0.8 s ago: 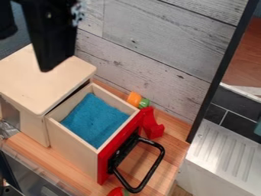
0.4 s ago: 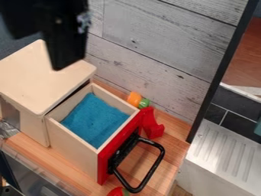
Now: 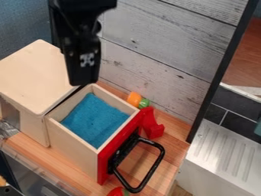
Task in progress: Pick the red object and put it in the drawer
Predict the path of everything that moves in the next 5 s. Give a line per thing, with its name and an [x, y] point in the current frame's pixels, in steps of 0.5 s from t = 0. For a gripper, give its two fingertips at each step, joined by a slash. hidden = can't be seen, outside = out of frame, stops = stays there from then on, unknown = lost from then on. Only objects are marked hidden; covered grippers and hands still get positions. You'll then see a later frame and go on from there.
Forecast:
black robot gripper: [83, 85]/[80, 77] [107, 110]/[108, 101] [131, 135]/[136, 125] [152, 145]/[154, 136] [166, 149]/[162, 141] [175, 145]/[166, 139] [183, 141]/[170, 136] [183, 137]/[168, 134] [176, 137]/[162, 136] [171, 143]/[156, 138] [170, 147]/[153, 137]

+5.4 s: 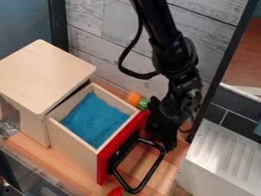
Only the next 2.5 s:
red arch block: [150, 126] [152, 114] [154, 102] [139, 100] [113, 104] [92, 107]
black robot gripper: [169, 151]/[150, 136] [166, 134]/[149, 122] [164, 118]/[149, 107] [145, 114]/[132, 104] [114, 117]/[104, 109] [90, 120]/[82, 112]

